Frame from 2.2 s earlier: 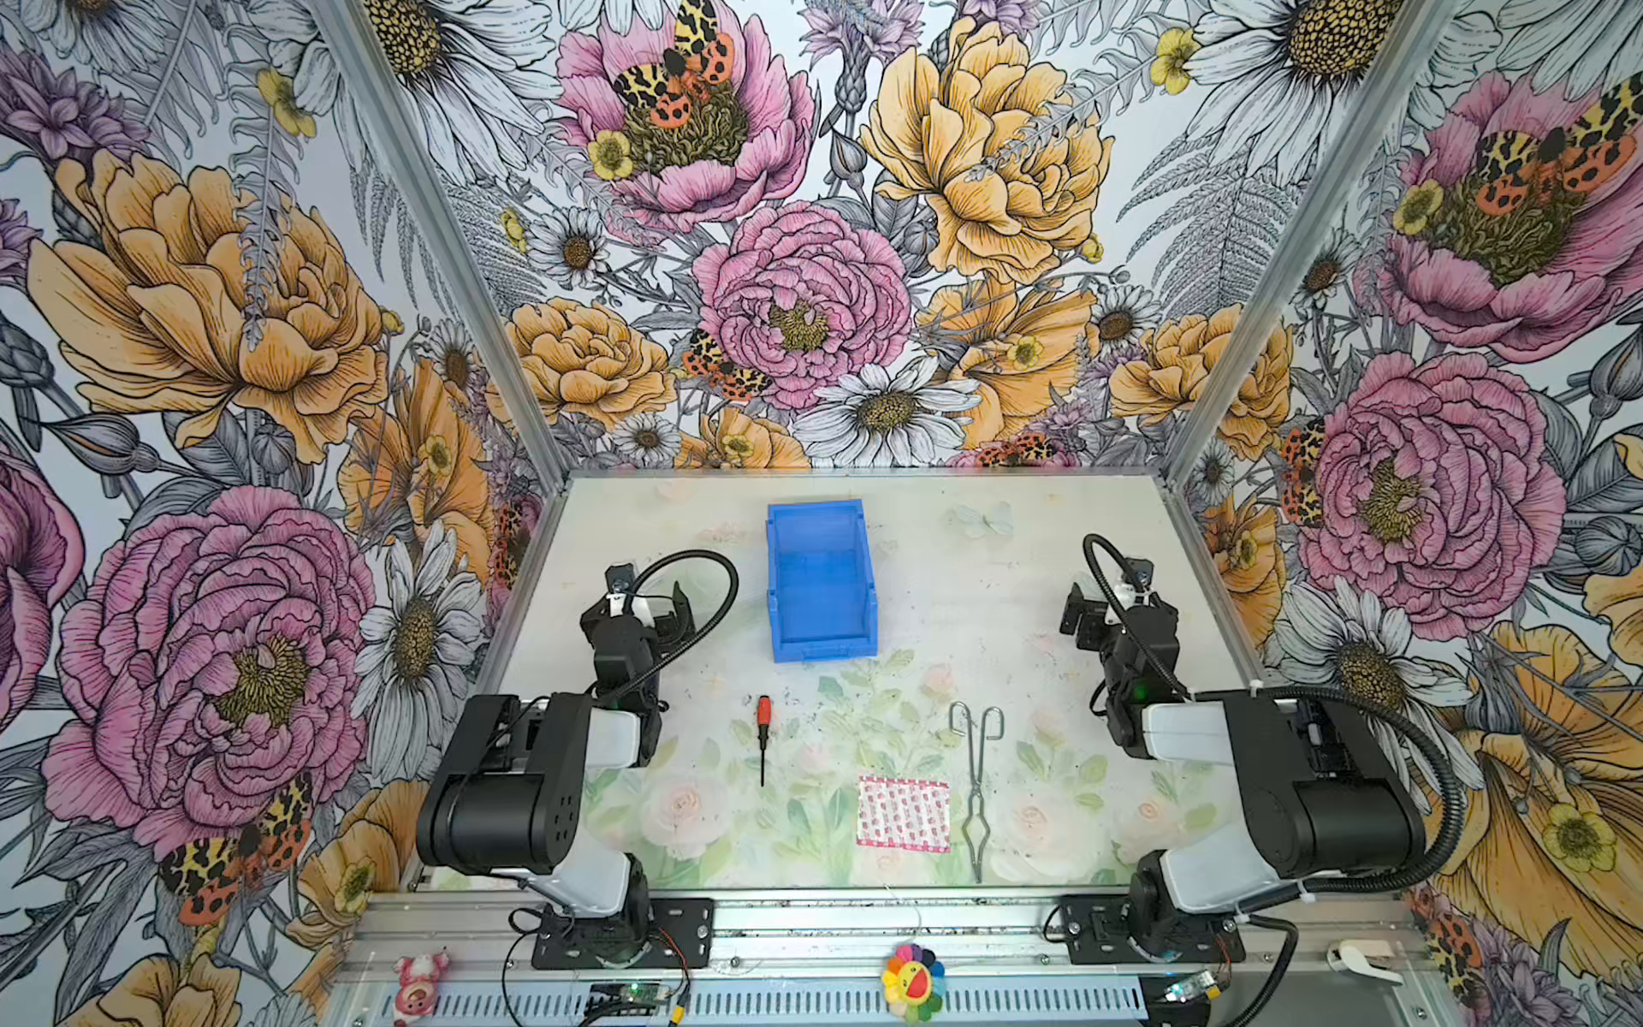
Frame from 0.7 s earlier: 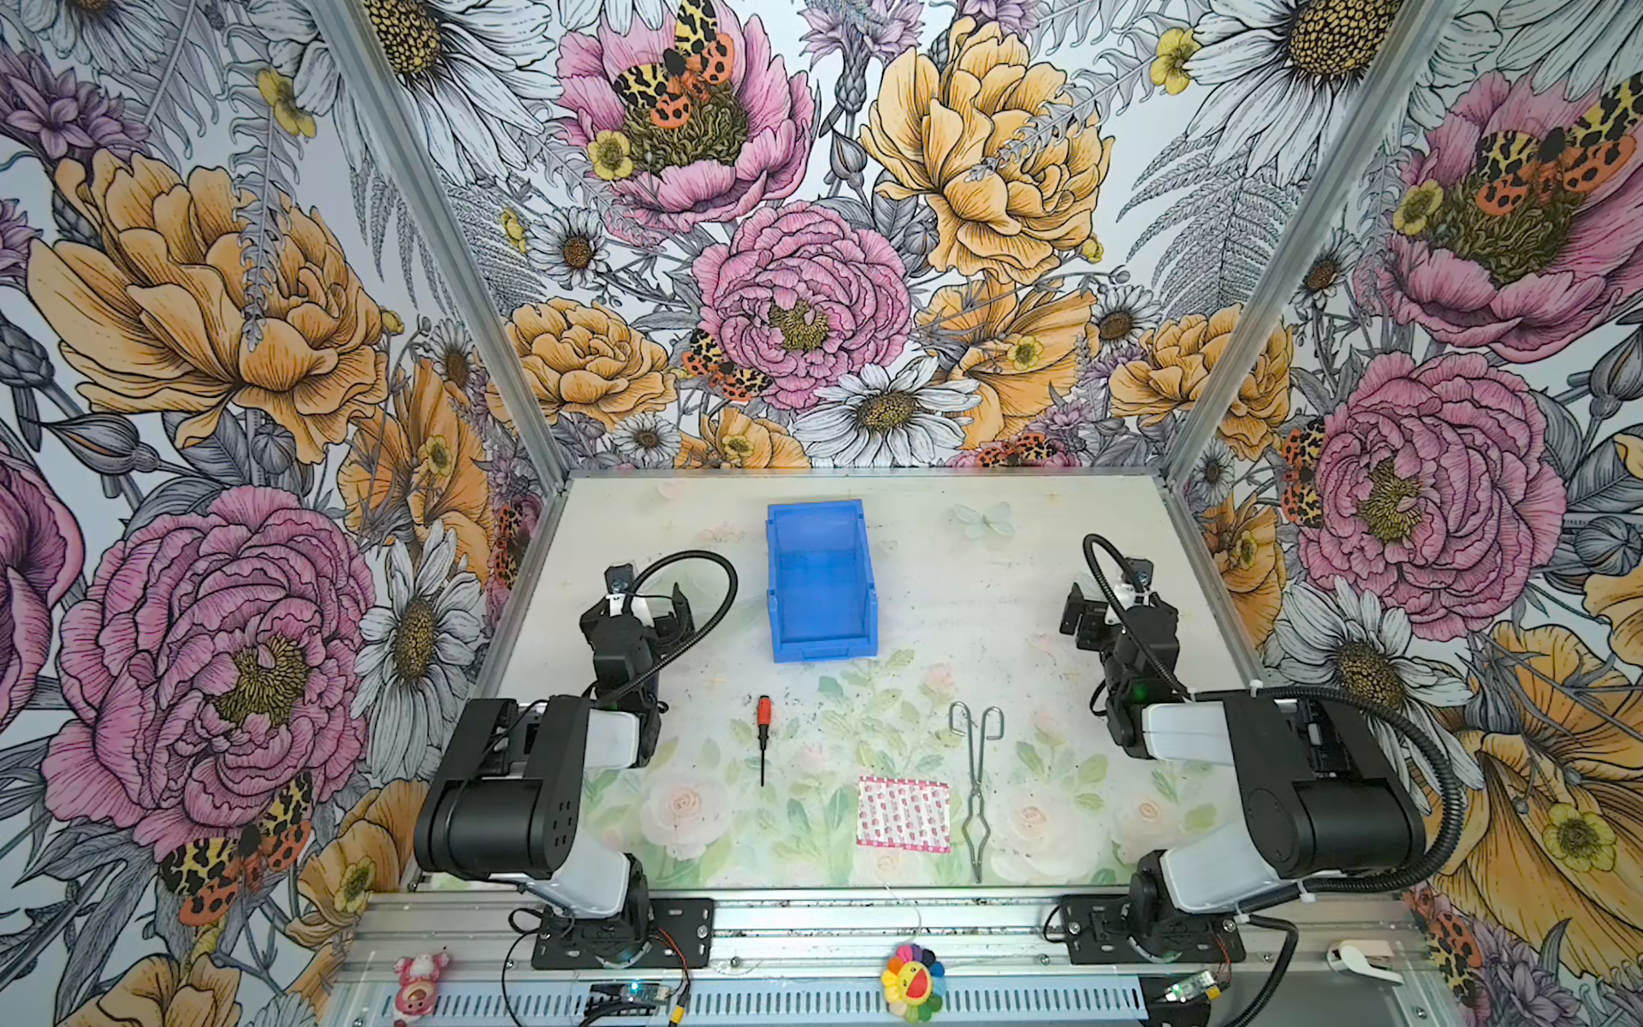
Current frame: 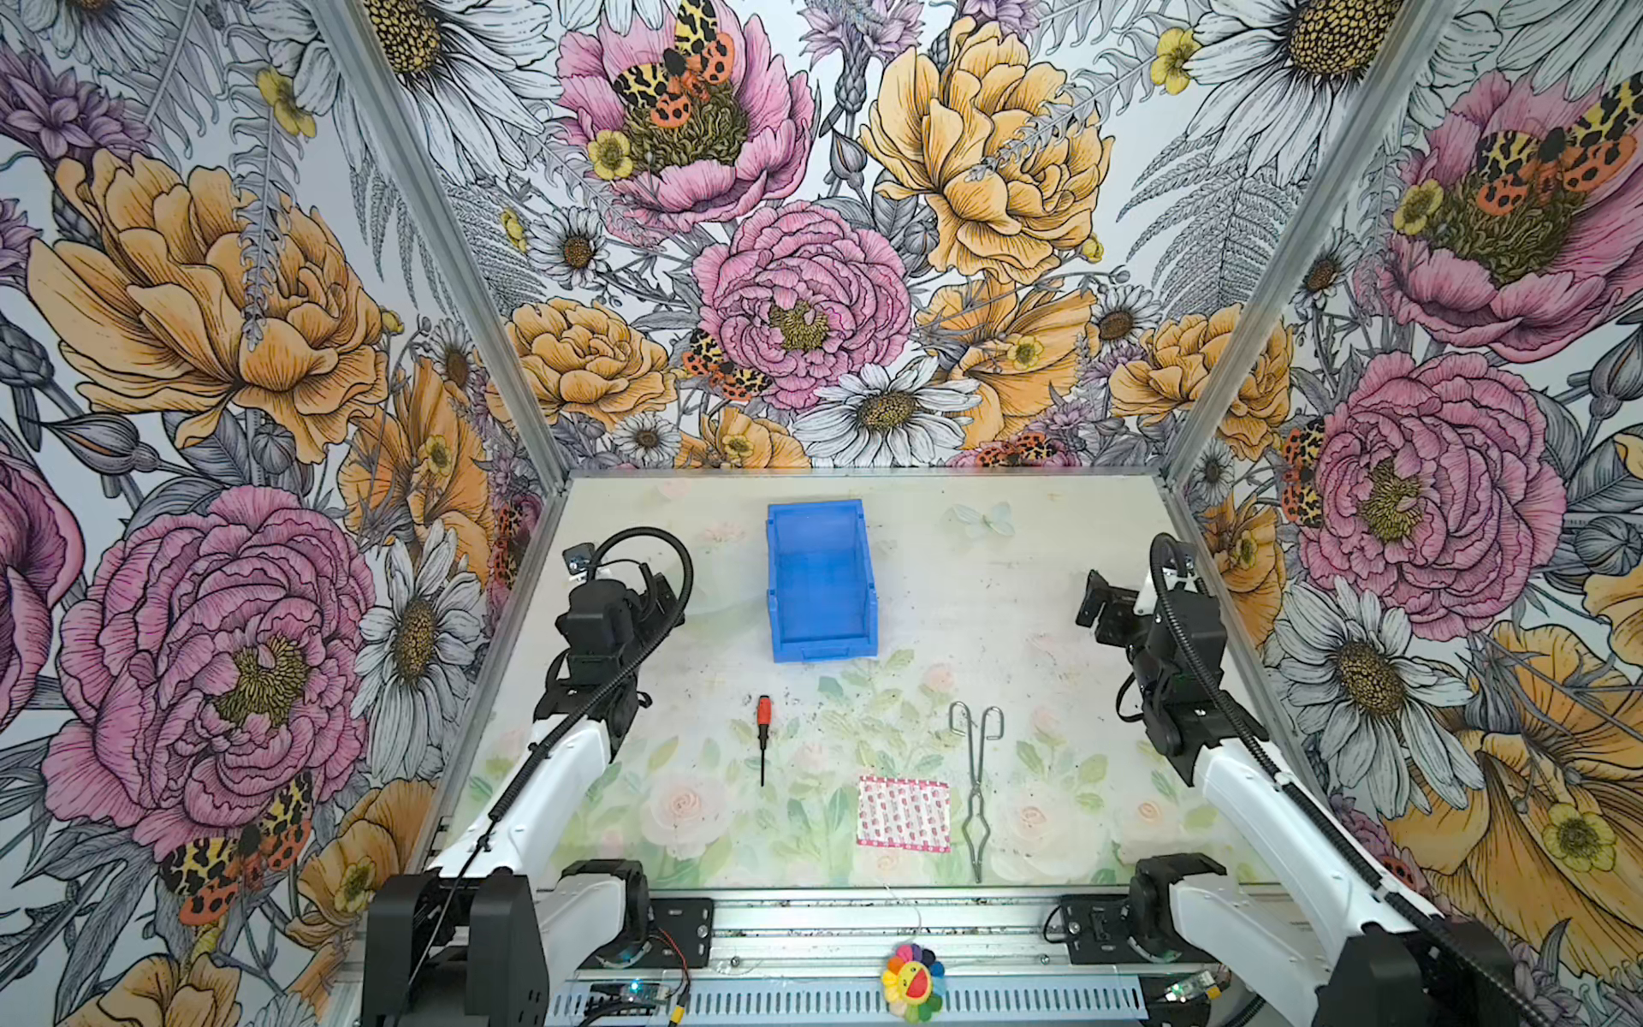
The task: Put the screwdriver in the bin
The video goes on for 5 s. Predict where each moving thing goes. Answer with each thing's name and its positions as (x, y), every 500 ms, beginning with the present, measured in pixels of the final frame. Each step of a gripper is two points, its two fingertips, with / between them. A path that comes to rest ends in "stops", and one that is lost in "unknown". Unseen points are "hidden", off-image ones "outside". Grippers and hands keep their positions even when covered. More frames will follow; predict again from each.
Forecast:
red and black screwdriver: (763, 732) (763, 732) (763, 732) (763, 732) (763, 732) (765, 732) (771, 730) (786, 680) (809, 597) (820, 580) (819, 596)
left gripper: (590, 583)/(652, 573) (677, 627)/(741, 623) (724, 675)/(787, 673) (738, 703)/(796, 703) (747, 714)/(787, 714) (754, 715)/(778, 715) (760, 712)/(781, 712) (776, 663)/(797, 663) (799, 582)/(819, 582) (809, 564)/(830, 564) (809, 583)/(830, 583)
right gripper: (1091, 573)/(1158, 578) (1010, 624)/(1068, 609) (923, 700)/(971, 667) (900, 751)/(944, 708) (892, 763)/(933, 715) (889, 760)/(932, 714) (890, 757)/(935, 711) (898, 733)/(947, 691) (910, 695)/(963, 662) (916, 680)/(969, 651) (916, 676)/(970, 647)

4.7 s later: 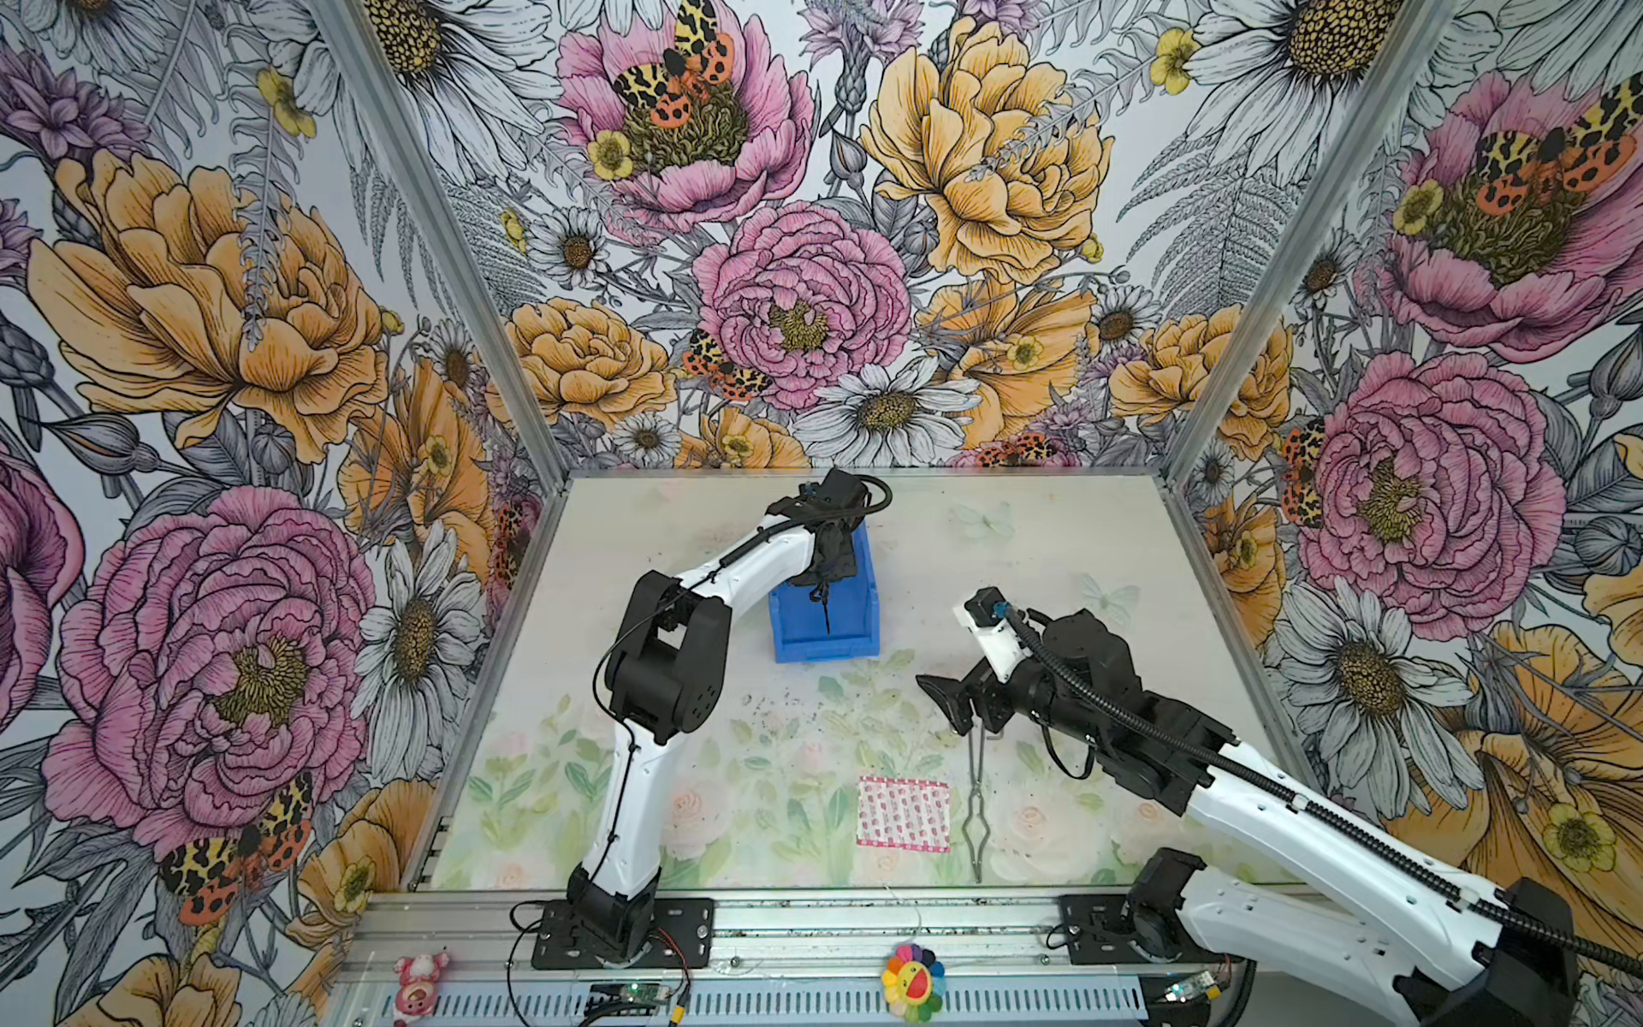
left gripper: (811, 570)/(832, 570) (807, 586)/(831, 586) (802, 588)/(836, 588) (794, 584)/(841, 584) (780, 598)/(835, 596) (742, 630)/(803, 629) (670, 621)/(732, 616) (626, 603)/(693, 596) (615, 599)/(684, 593) stops
right gripper: (916, 678)/(970, 650) (916, 675)/(970, 647) (916, 675)/(970, 647) (921, 673)/(977, 647) (939, 668)/(998, 645) (973, 645)/(1037, 631) (1018, 626)/(1087, 625) (1082, 635)/(1151, 637) (1087, 631)/(1156, 635) (1083, 610)/(1151, 616) (1078, 593)/(1146, 599)

